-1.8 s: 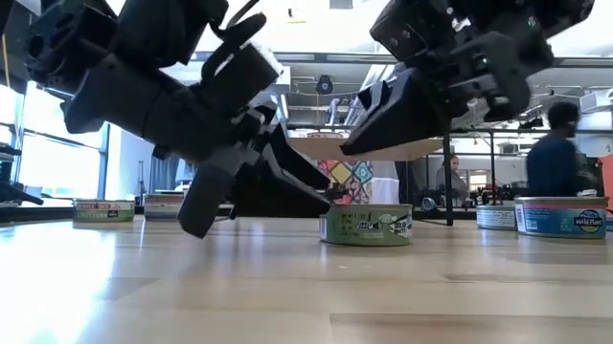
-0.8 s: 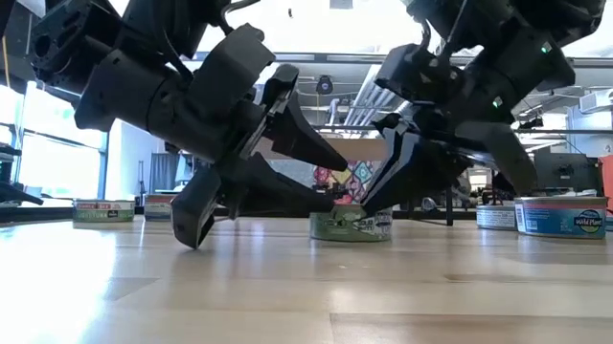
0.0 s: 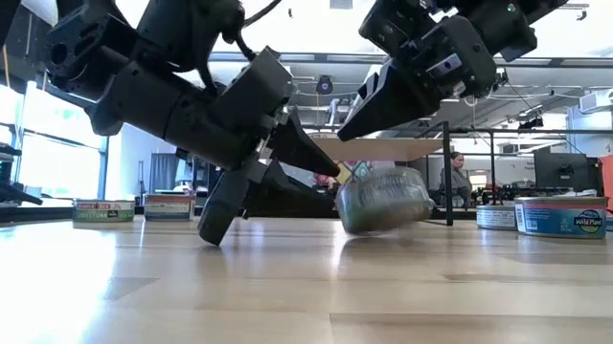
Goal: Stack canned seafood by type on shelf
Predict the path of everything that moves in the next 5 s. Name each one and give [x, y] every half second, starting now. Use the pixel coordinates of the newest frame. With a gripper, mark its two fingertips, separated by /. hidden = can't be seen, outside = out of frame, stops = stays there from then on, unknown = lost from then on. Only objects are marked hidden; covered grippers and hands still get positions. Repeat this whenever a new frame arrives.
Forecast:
green tuna can: [384, 201] [389, 210] [393, 219] [410, 224] [424, 224] [399, 224] [357, 223] [337, 222] [334, 217] [338, 206] [336, 203]
robot's left gripper: [336, 177]/[330, 209] [338, 182]/[332, 212] [340, 182]/[334, 211] [357, 192]/[362, 210] [327, 165]/[335, 185] [380, 183]/[383, 197] [322, 169]/[322, 188] [324, 184]/[320, 201] [326, 177]/[318, 198] [322, 164]/[311, 192] [323, 192]/[319, 221]
robot's right gripper: [341, 137]/[341, 137] [389, 126]/[381, 128] [438, 195]/[419, 186] [427, 202]/[419, 200] [452, 179]/[441, 178] [457, 216]/[452, 216] [442, 183]/[431, 185] [391, 202]/[368, 186] [346, 216]/[346, 215] [335, 180]/[335, 180] [327, 172]/[327, 172]

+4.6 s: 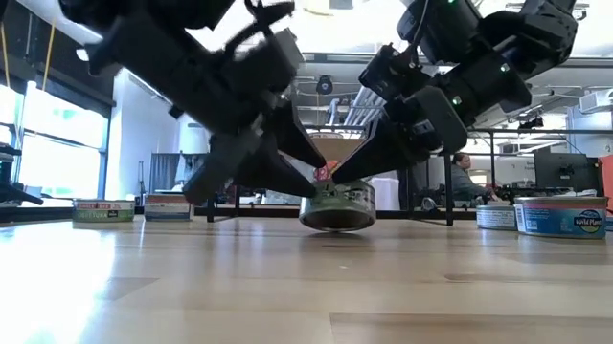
green tuna can: [337, 205] [336, 203] [338, 200] [313, 194] [303, 181] [320, 162] [374, 105] [384, 106] [383, 125] [385, 134] [391, 136]
robot's left gripper: [321, 170]/[312, 197] [325, 190]/[323, 219] [323, 196]/[321, 213] [291, 189]/[289, 204] [289, 167]/[287, 178] [285, 178]/[281, 194] [278, 192]/[274, 210] [278, 192]/[274, 209] [278, 192]/[274, 209] stops
robot's right gripper: [333, 178]/[333, 178] [327, 172]/[327, 172] [317, 131]/[315, 134] [357, 145]/[335, 122] [327, 172]/[313, 144] [326, 166]/[321, 154] [379, 79]/[380, 71] [383, 110]/[383, 102] [384, 128]/[383, 118] [383, 134]/[384, 128] [389, 132]/[391, 129]

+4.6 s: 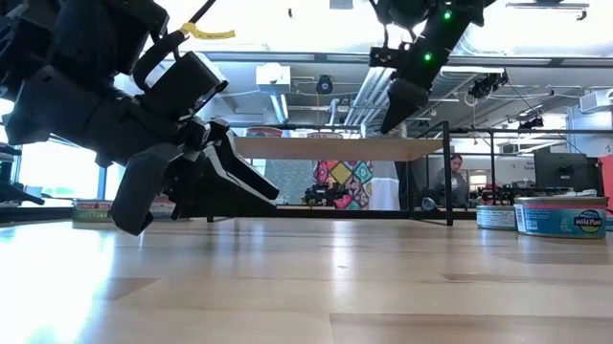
green tuna can: [386, 135] [392, 136] [398, 137] [399, 139] [395, 139] [388, 140] stops
robot's left gripper: [275, 197]/[272, 213] [275, 197]/[272, 213] [276, 197]/[272, 213] [277, 197]/[274, 213] [277, 197]/[275, 212] [277, 197]/[275, 212] [280, 192]/[280, 205] [283, 189]/[284, 200] [318, 140]/[324, 147] [340, 114]/[348, 120] [341, 118]/[348, 124]
robot's right gripper: [384, 133]/[386, 129] [391, 133]/[393, 130] [383, 132]/[385, 130] [392, 121]/[395, 119] [396, 141]/[400, 140] [388, 144]/[391, 142] [374, 91]/[377, 91] [417, 71]/[417, 71] outside outside [519, 107]/[515, 104]

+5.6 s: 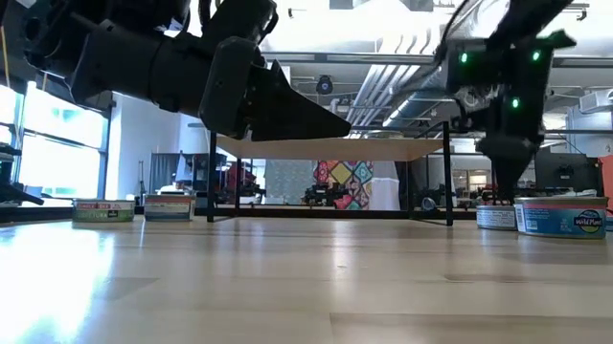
green tuna can: [501, 218] [429, 219] [308, 222] [292, 222] [280, 222] [288, 223] [293, 222] [288, 221] [288, 221] [291, 221] [310, 217]
robot's left gripper: [340, 131]/[347, 133] [341, 122]/[348, 122] [347, 115]/[354, 112] [279, 214]/[275, 227] [215, 194]/[216, 207] [248, 209]/[246, 217] [243, 183]/[250, 194] [233, 174]/[238, 182] [293, 189]/[296, 199] [288, 195]/[289, 207] [275, 146]/[274, 157]
robot's right gripper: [505, 196]/[509, 191] [452, 217]/[457, 217] [357, 153]/[358, 159] [328, 208]/[334, 210] [341, 237]/[338, 242] [318, 220]/[323, 219] [347, 249]/[345, 247] [380, 243]/[373, 241] [338, 179]/[331, 175] [316, 228]/[304, 211] [316, 218]/[315, 217]

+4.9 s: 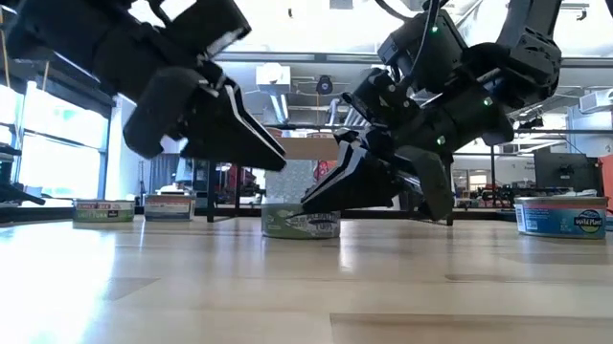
green tuna can: [301, 221] [345, 202] [359, 197] [356, 200] [393, 203] [458, 213] [474, 224] stops
blue Wild Planet can: [561, 217] [561, 217] [561, 217] [561, 217] [561, 217] [561, 217] [561, 217] [561, 217] [561, 217] [556, 217] [535, 215]
robot's left gripper: [281, 154]/[281, 165] [268, 142]/[268, 154] [268, 143]/[268, 154] [270, 144]/[272, 154] [270, 145]/[272, 155] [271, 144]/[273, 153] stops
robot's right gripper: [313, 222]/[312, 221] [351, 183]/[351, 183] [361, 168]/[361, 168] [356, 182]/[356, 182] [374, 165]/[374, 165] [489, 206]/[489, 206] [513, 168]/[499, 167] outside/[599, 160] [560, 157]/[549, 149] [559, 201]/[545, 192] [541, 210]/[540, 209]

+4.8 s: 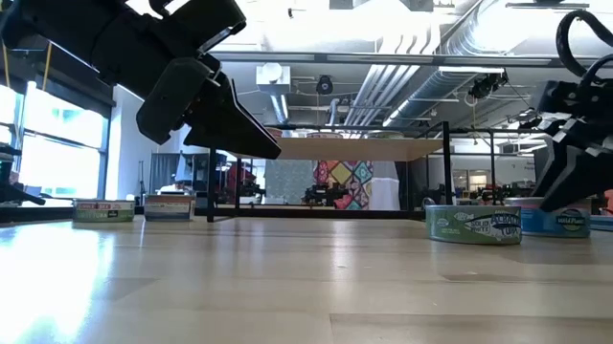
green tuna can: [474, 225] [474, 225] [470, 225] [465, 225] [464, 226] [464, 226] [464, 226] [464, 226] [459, 224] [451, 223] [451, 223]
blue Wild Planet can: [547, 217] [517, 211] [454, 209] [390, 207] [354, 210] [343, 214] [345, 215] [329, 202] [313, 189] [316, 185] [321, 177]
robot's left gripper: [274, 145]/[277, 154] [274, 146]/[276, 156] [276, 146]/[275, 158] [299, 161]/[298, 177] [319, 177]/[316, 196] [321, 190]/[319, 209] [348, 211]/[349, 222] [336, 185]/[336, 185] [325, 159]/[325, 159] [334, 149]/[334, 149] [333, 134]/[333, 134]
robot's right gripper: [547, 213]/[540, 208] [518, 190]/[518, 190] [434, 157]/[434, 157] [378, 174]/[378, 174] [315, 191]/[315, 191] [349, 159]/[349, 159] [411, 160]/[411, 160] [407, 173]/[396, 162] [350, 194]/[344, 165] [347, 196]/[336, 164] [341, 186]/[336, 169]

